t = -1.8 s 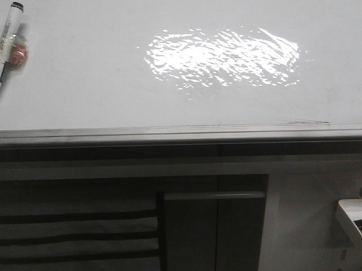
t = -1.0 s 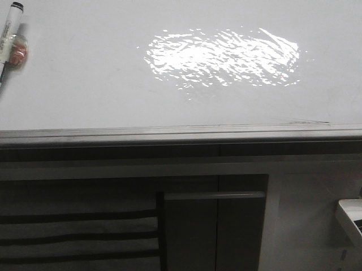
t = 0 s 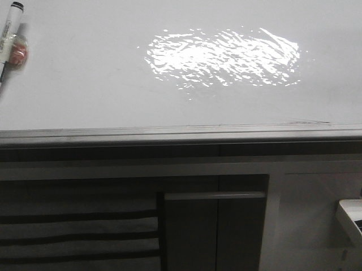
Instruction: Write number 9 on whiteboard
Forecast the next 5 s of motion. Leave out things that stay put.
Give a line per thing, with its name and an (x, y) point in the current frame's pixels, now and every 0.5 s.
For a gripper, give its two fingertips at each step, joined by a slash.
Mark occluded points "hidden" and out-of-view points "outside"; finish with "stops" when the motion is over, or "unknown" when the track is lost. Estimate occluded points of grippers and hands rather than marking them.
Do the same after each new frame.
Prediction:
white marker with taped red magnet: (11, 44) (11, 44) (11, 44) (11, 44) (10, 44) (10, 43) (13, 44) (11, 41) (13, 28) (43, 31) (73, 34)
left gripper: outside outside outside outside outside (20, 78)/(11, 71) (17, 80)/(8, 72) (15, 82)/(6, 72) outside outside (33, 77)/(34, 35)

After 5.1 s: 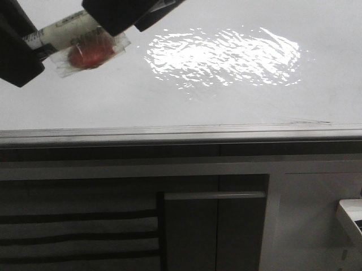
white marker with taped red magnet: (79, 35) (116, 26) (153, 16) (189, 7) (264, 30) (278, 35) (249, 41) (249, 54) (251, 68) (253, 47) (278, 29)
left gripper: (33, 77)/(34, 35) outside outside outside outside outside outside outside outside outside (139, 62)/(135, 31)
right gripper: (102, 24)/(137, 27) outside outside outside (305, 32)/(324, 41) (287, 26)/(305, 37) (255, 31)/(271, 38) (256, 43)/(273, 50) (258, 57)/(276, 63) (262, 37)/(281, 44) (306, 19)/(325, 22)

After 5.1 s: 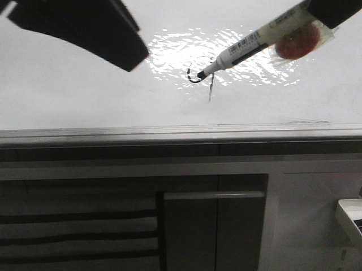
white marker with taped red magnet: (286, 29) (286, 29) (281, 26) (264, 30) (147, 27) (2, 27) (11, 51) (12, 56) stops
left gripper: (139, 62)/(135, 31) (241, 90)/(226, 48) (239, 78)/(226, 42) (225, 80)/(212, 44) outside outside (7, 94)/(18, 57) (16, 98)/(23, 62) outside outside outside

